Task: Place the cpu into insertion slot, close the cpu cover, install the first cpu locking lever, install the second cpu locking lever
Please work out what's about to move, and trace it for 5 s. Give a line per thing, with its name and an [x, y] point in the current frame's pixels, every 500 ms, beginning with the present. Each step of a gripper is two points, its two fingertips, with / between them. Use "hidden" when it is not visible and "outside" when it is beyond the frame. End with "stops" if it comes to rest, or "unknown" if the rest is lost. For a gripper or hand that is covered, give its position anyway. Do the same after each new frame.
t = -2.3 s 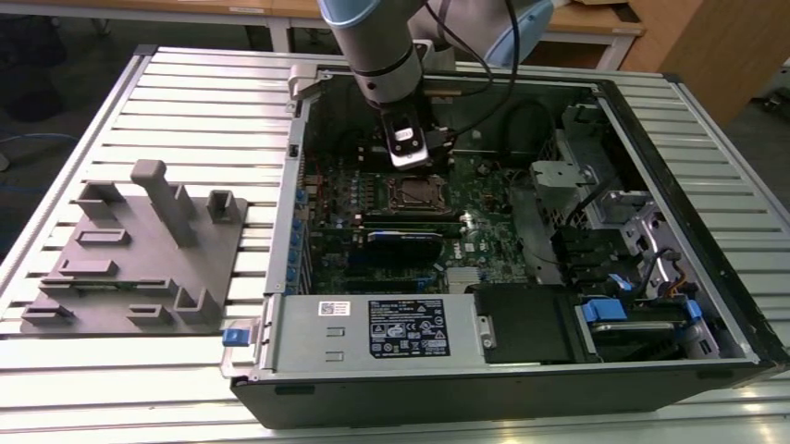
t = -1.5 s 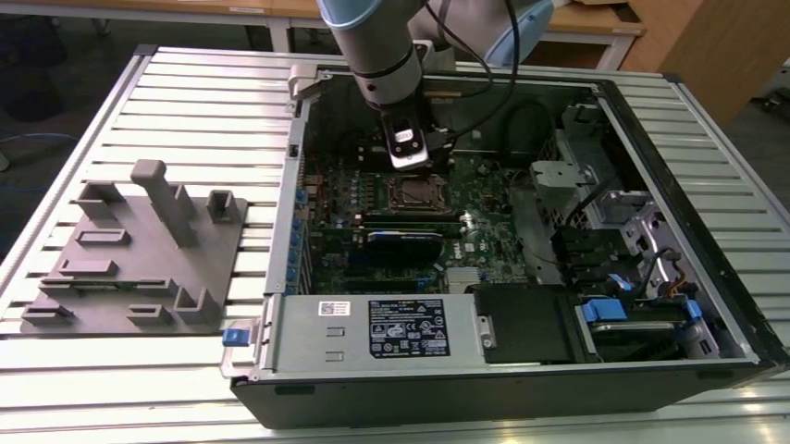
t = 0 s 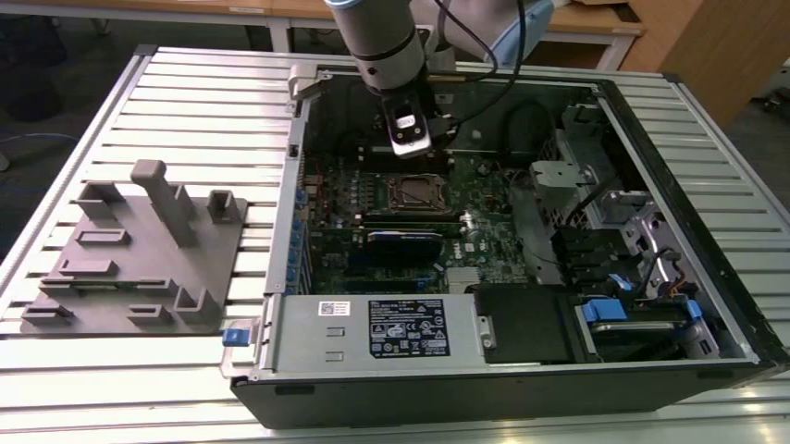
gripper: [428, 168]/[427, 168] [424, 170]/[423, 170] [416, 173]/[416, 173] [415, 173]/[415, 173] [415, 171]/[414, 171] [414, 166]/[414, 166] [413, 166]/[413, 166] [408, 167]/[408, 167] stops

